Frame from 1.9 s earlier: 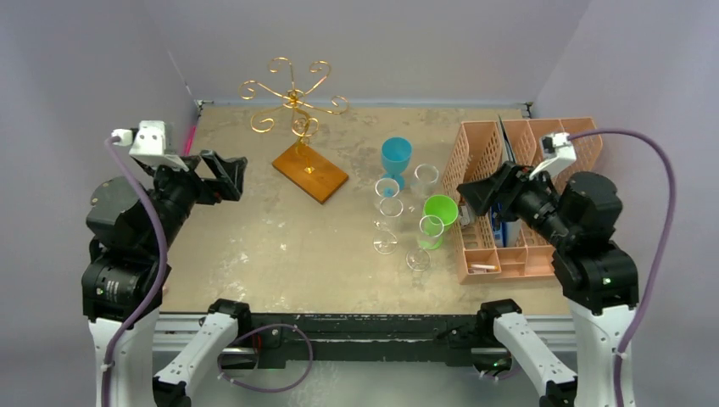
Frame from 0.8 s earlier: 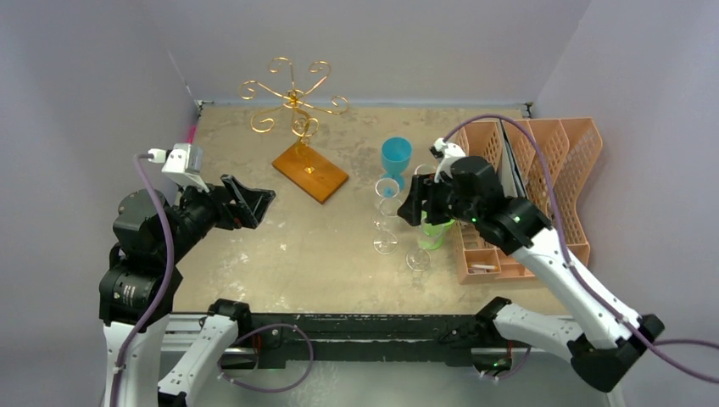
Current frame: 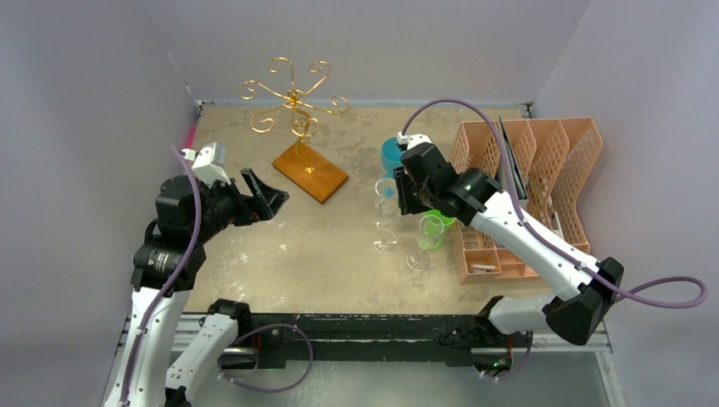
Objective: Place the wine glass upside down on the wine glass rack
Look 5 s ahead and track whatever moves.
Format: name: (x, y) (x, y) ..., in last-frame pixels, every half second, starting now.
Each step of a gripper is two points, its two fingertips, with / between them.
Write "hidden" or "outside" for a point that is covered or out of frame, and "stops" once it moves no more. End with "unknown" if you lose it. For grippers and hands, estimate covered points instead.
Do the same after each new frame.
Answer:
clear champagne flute: (388, 223) (381, 221) (354, 205) (332, 192) (330, 196) (326, 198) (322, 197) (320, 198) (323, 197) (321, 198) (310, 197)
robot's left gripper: (259, 198)/(287, 193) (271, 212)/(295, 202) (282, 236)/(293, 208) (299, 225)/(301, 192) (305, 208)/(303, 188) (305, 199)/(305, 190) (306, 199)/(305, 187) (305, 200)/(304, 189) (306, 206)/(304, 188) (304, 196)/(303, 193) (293, 188)/(293, 184)
robot's right gripper: (400, 203)/(411, 200) (393, 202)/(393, 202) (361, 198)/(361, 198) (332, 180)/(332, 180) (332, 187)/(332, 187) (329, 188)/(329, 188) (324, 188)/(324, 188) (325, 190)/(325, 190) (331, 188)/(331, 188) (331, 191)/(331, 191) (335, 200)/(353, 183)

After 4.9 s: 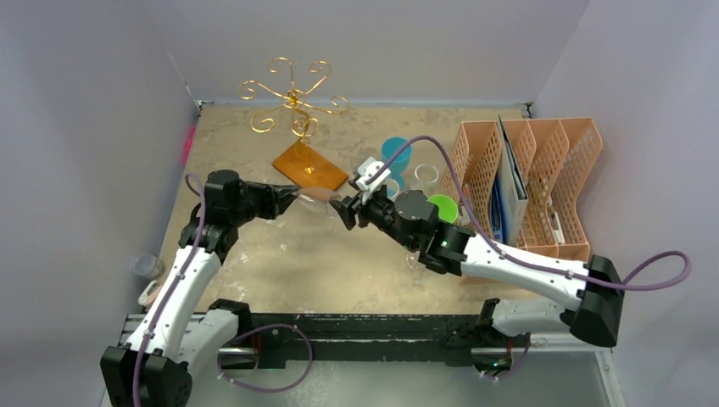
clear champagne flute: (316, 198) (273, 190) (255, 161) (241, 137) (252, 137) (254, 132) (255, 125) (261, 125) (261, 121) (254, 120) (255, 127)
robot's left gripper: (297, 190)/(297, 186) (255, 172)/(257, 170) (224, 137)/(229, 136) (236, 120)/(240, 121) (253, 120)/(255, 122) (258, 114)/(259, 117) (258, 111)/(260, 114) (269, 109)/(270, 111) (260, 104)/(263, 106) (253, 101)/(256, 102) (260, 110)/(263, 112)
robot's right gripper: (330, 199)/(347, 182) (362, 210)/(381, 194) (358, 222)/(377, 206) (354, 223)/(371, 207) (355, 222)/(372, 206) (354, 219)/(372, 204) (348, 217)/(366, 202) (349, 213)/(368, 199) stops

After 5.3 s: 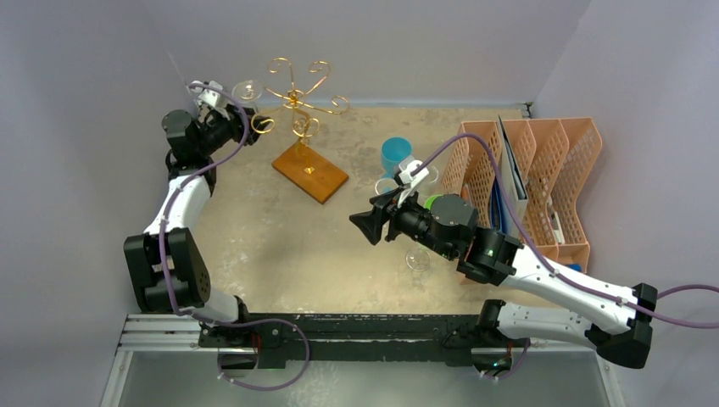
clear wine glass: (385, 201) (385, 201) (385, 201) (385, 201) (385, 201) (385, 202) (384, 203) (374, 204) (354, 206) (319, 208) (308, 214)
robot's left gripper: (257, 110)/(270, 117) (239, 122)/(260, 129) (221, 157)/(243, 148) (246, 207)/(271, 194) (258, 214)/(281, 207) (263, 215)/(286, 209) (271, 217)/(291, 210) (285, 234)/(298, 216) (294, 241)/(296, 212) (292, 236)/(292, 209) (290, 229)/(291, 214)
robot's right gripper: (350, 216)/(368, 200) (354, 224)/(370, 208) (363, 219)/(382, 206) (361, 193)/(385, 183) (369, 199)/(382, 194) (372, 191)/(383, 187) (371, 196)/(374, 195) (371, 196)/(371, 196) (349, 203)/(349, 203) (313, 211)/(313, 211) (295, 224)/(295, 224)

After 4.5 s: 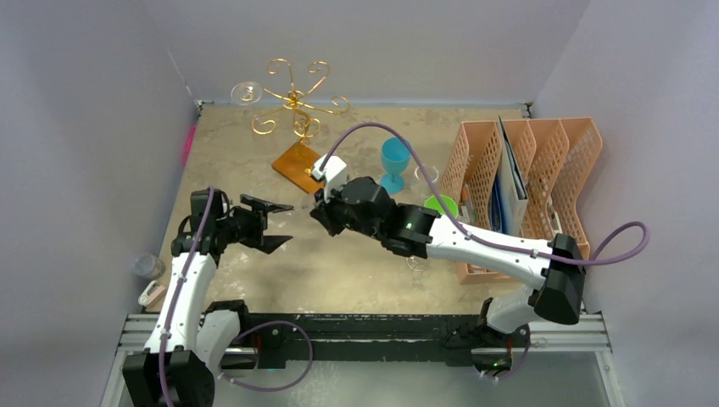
clear wine glass: (317, 208) (308, 214) (298, 220) (291, 225) (289, 224) (280, 227) (279, 233) (280, 216) (283, 191) (285, 167) (283, 155)
robot's left gripper: (291, 234)/(292, 208) (290, 229)/(291, 214) (292, 230)/(293, 219) (295, 226)/(295, 223) (292, 219)/(292, 216) (276, 207)/(278, 206) (284, 212)/(285, 212) (288, 198)/(289, 200) (288, 164)/(289, 166) (288, 152)/(289, 154) (286, 140)/(287, 142)
robot's right gripper: (311, 212)/(311, 212) (294, 224)/(294, 224) (292, 230)/(292, 230) (290, 241)/(291, 238) (303, 235)/(315, 218) (340, 234)/(357, 222) (355, 239)/(373, 231) (357, 247)/(374, 237) (359, 241)/(378, 230) (346, 229)/(366, 216) (340, 226)/(361, 212)

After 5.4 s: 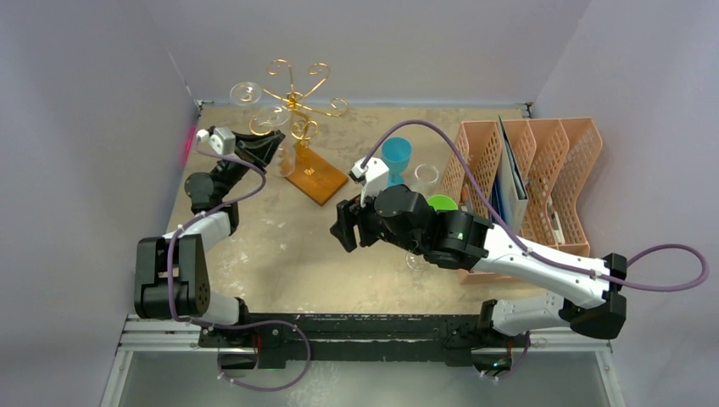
clear wine glass: (282, 146) (266, 138) (266, 142) (271, 147) stops
robot's left gripper: (280, 131)/(282, 132) (266, 122)/(268, 124) (265, 130)/(267, 132) (273, 138)/(275, 140) (272, 136)/(279, 141) (257, 135)/(273, 142) (251, 167)/(272, 166) (264, 203)/(287, 205) (279, 210)/(297, 217) (279, 210)/(297, 215) (277, 205)/(296, 211)
robot's right gripper: (332, 227)/(353, 213) (329, 227)/(350, 213) (328, 227)/(350, 214) (328, 227)/(350, 214) (329, 226)/(350, 213) (340, 221)/(362, 209) (358, 208)/(381, 198) (416, 202)/(438, 197) (418, 200)/(432, 198) (425, 211)/(428, 210) (430, 206)/(430, 206)

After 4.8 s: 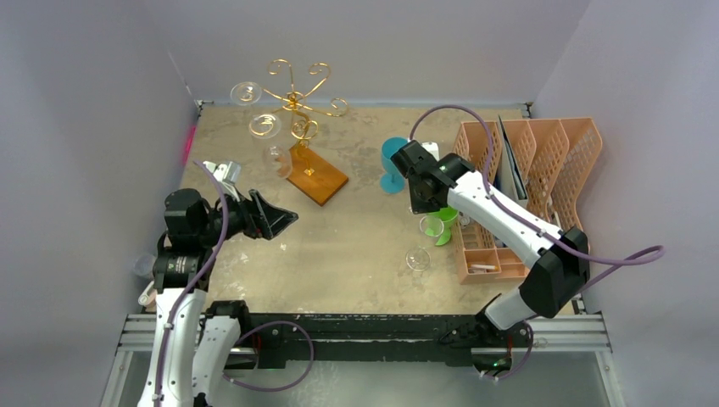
green plastic goblet: (440, 218) (447, 202) (450, 178) (414, 159) (367, 180) (329, 209) (313, 229) (305, 240) (301, 247) (299, 248) (300, 253)
robot's left gripper: (278, 209)/(296, 214) (275, 202)/(294, 207) (270, 197)/(290, 202) (250, 197)/(274, 195) (247, 221)/(265, 204) (274, 234)/(284, 213) (287, 245)/(292, 222) (291, 247)/(292, 232) (295, 248)/(296, 239) (296, 244)/(296, 241) (291, 241)/(291, 239)
robot's right gripper: (426, 209)/(426, 209) (439, 194)/(439, 194) (455, 178)/(455, 178) (420, 161)/(420, 161) (364, 190)/(364, 190) (333, 226)/(333, 226) (307, 249)/(307, 249) (296, 257)/(296, 257) (292, 264)/(292, 264) (295, 274)/(295, 272) (314, 290)/(321, 269)

